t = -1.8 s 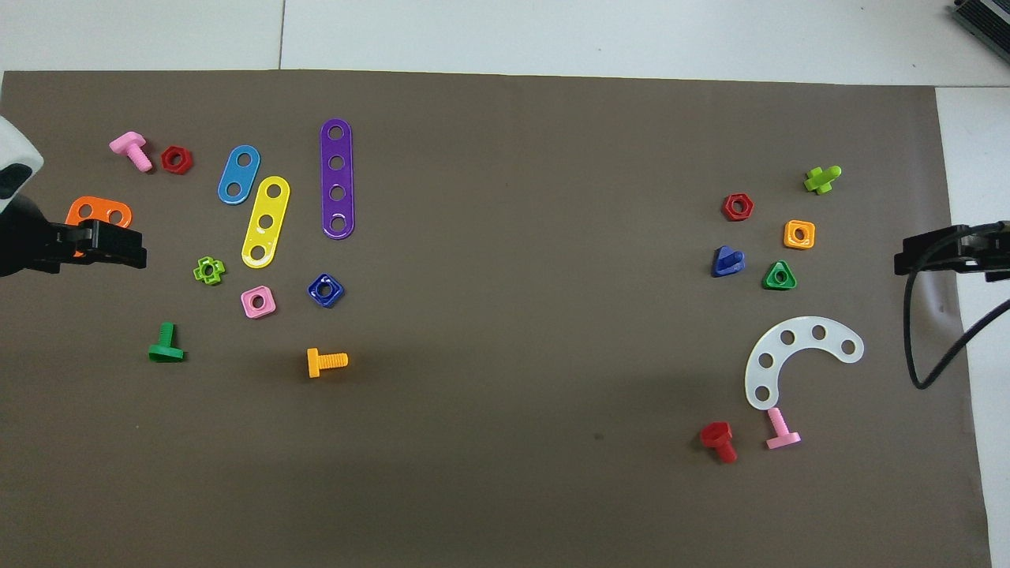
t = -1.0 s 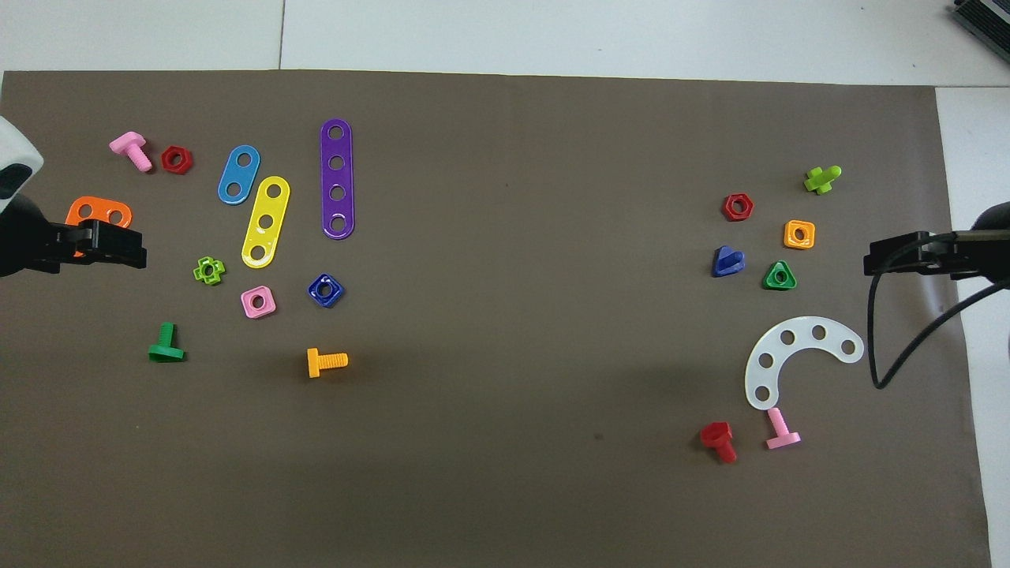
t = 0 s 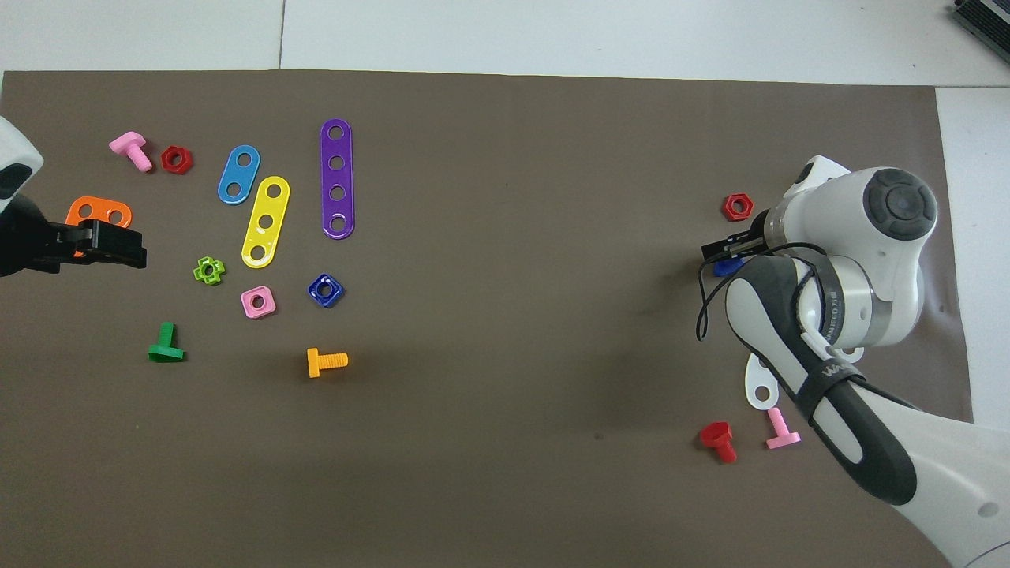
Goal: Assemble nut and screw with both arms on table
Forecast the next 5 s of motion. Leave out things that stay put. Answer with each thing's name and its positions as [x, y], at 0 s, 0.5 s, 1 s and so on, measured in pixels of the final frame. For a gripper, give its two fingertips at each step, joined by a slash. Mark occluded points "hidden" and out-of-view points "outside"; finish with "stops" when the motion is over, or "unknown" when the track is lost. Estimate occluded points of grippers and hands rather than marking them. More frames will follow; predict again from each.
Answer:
blue triangular-head screw: [728, 262] [728, 262] [728, 261] [728, 259] hidden hidden hidden hidden [510, 271] stops
robot's left gripper: [136, 256]/[53, 262] [136, 256]/[53, 262] [136, 256]/[53, 262] [136, 256]/[53, 262] [136, 256]/[53, 262] [144, 257]/[61, 261] [161, 233]/[79, 235] [175, 256]/[95, 254] [216, 269]/[143, 264] [312, 251]/[256, 239] [343, 282]/[300, 256]
robot's right gripper: [767, 238]/[714, 252] [752, 250]/[716, 262] [740, 254]/[728, 258] [722, 238]/[711, 240] [584, 242]/[572, 243] [526, 262]/[515, 262] [520, 267]/[508, 266] [541, 260]/[497, 256] [672, 204]/[609, 193] [834, 234]/[762, 229] [952, 281]/[875, 280]

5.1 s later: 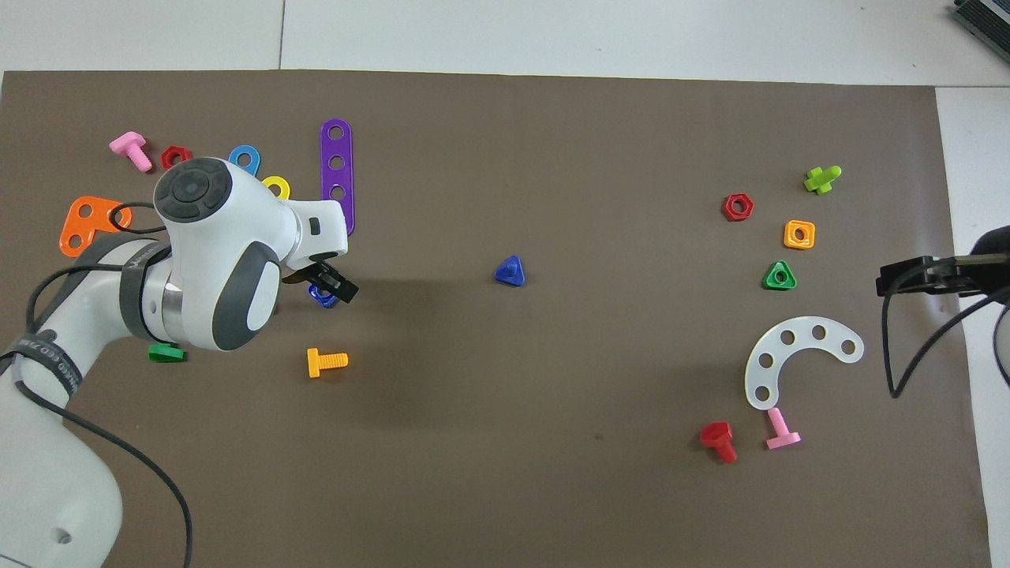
blue square nut: [325, 290] [325, 290] [325, 290] hidden hidden [335, 302] [335, 300] [331, 285] [383, 271] [458, 263] [505, 260]
robot's left gripper: [344, 287]/[304, 260] [342, 302]/[306, 271] [344, 313]/[310, 280] [345, 317]/[314, 283] [344, 318]/[316, 288] [341, 313]/[322, 292] [340, 312]/[322, 294] [339, 290]/[314, 281] [389, 270]/[360, 269] [475, 264]/[446, 266] [513, 257]/[484, 260]
robot's right gripper: [961, 287]/[883, 286] outside/[938, 290] [1002, 288]/[916, 286] [1002, 278]/[916, 280] [987, 276]/[901, 280] stops

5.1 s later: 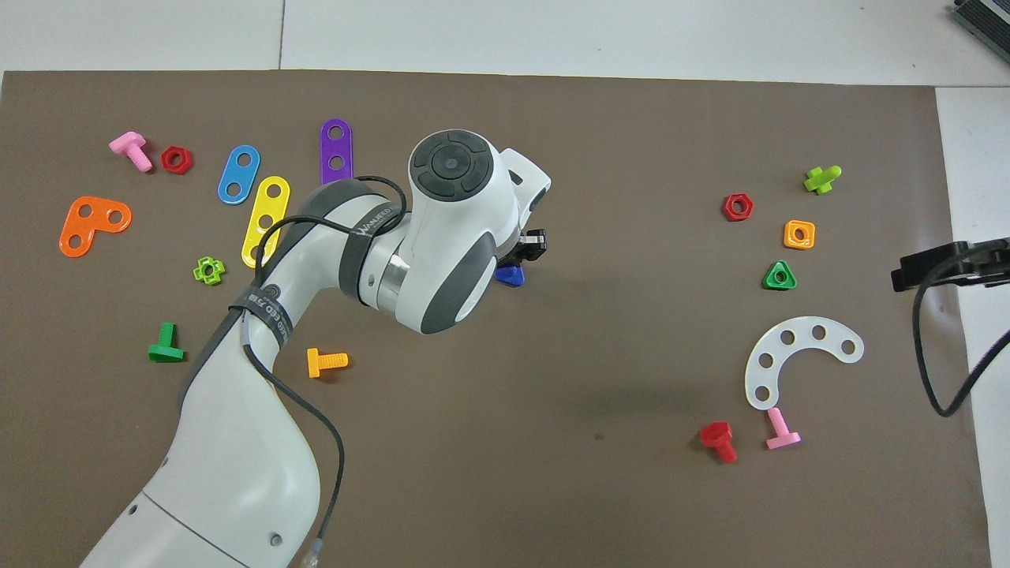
robot's left gripper: [515, 258]/[486, 261] [529, 274]/[500, 276] [532, 275]/[503, 278] [531, 274]/[503, 276] [526, 268]/[498, 271] [527, 274]/[499, 276] [527, 270]/[499, 273] [526, 262]/[498, 265] [526, 263]/[498, 266] [522, 273]/[495, 277] [521, 276]/[493, 279]

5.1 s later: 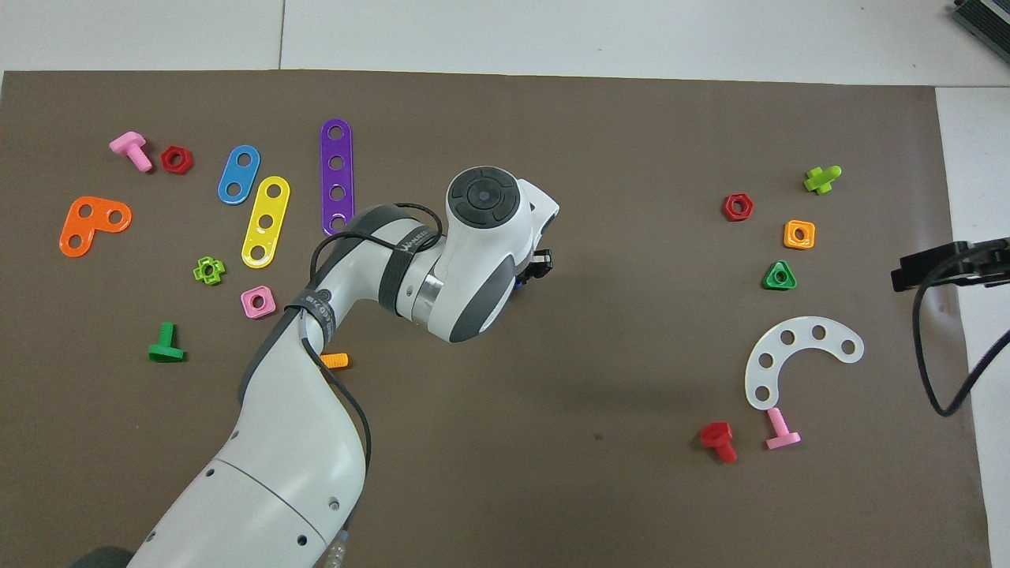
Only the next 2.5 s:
robot's left gripper: [522, 275]/[492, 279] [517, 251]/[462, 259] [365, 186]/[304, 196] [215, 235]/[146, 233] [171, 257]/[88, 254] [151, 255]/[65, 253]

